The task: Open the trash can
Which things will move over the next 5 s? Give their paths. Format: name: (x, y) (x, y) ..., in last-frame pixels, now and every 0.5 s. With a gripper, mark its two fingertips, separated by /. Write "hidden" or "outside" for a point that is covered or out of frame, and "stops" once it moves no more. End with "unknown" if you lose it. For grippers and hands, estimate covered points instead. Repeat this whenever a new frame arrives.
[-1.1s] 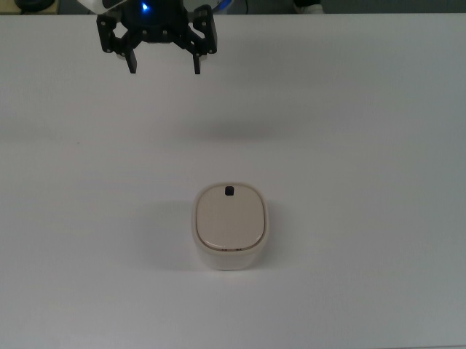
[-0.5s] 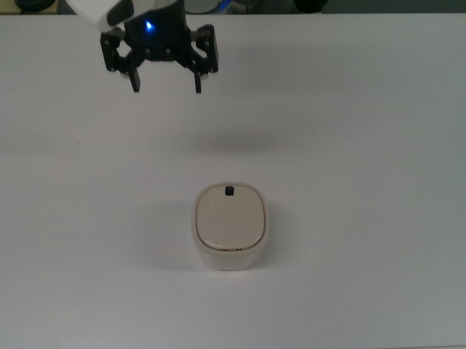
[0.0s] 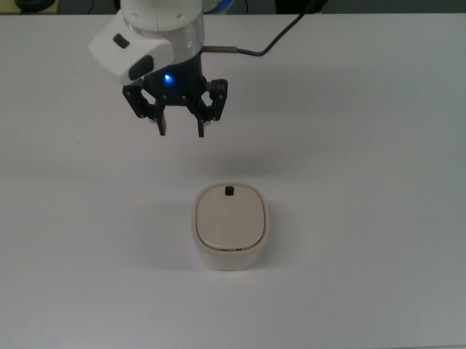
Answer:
beige trash can lid: (230, 217) (230, 217) (230, 217) (230, 217) (230, 218) (231, 218) (231, 225) (232, 232) stops
gripper: (163, 130)/(201, 132) (208, 166)/(214, 166) (224, 187)/(225, 187) (224, 192)/(225, 192) (228, 196)/(228, 196) (228, 195)/(229, 195) (195, 151)/(203, 152) (142, 73)/(184, 78) (126, 65)/(185, 71) (119, 63)/(178, 69) (115, 62)/(174, 69)

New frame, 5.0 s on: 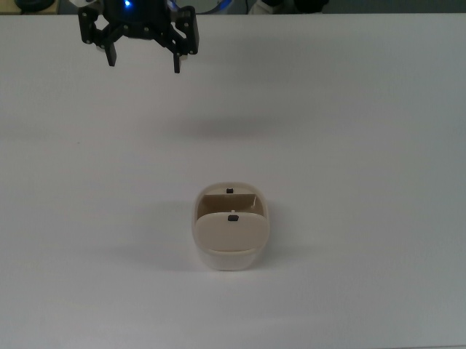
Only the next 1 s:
gripper: (115, 62)/(174, 69) (108, 61)/(167, 68) (103, 60)/(162, 68)

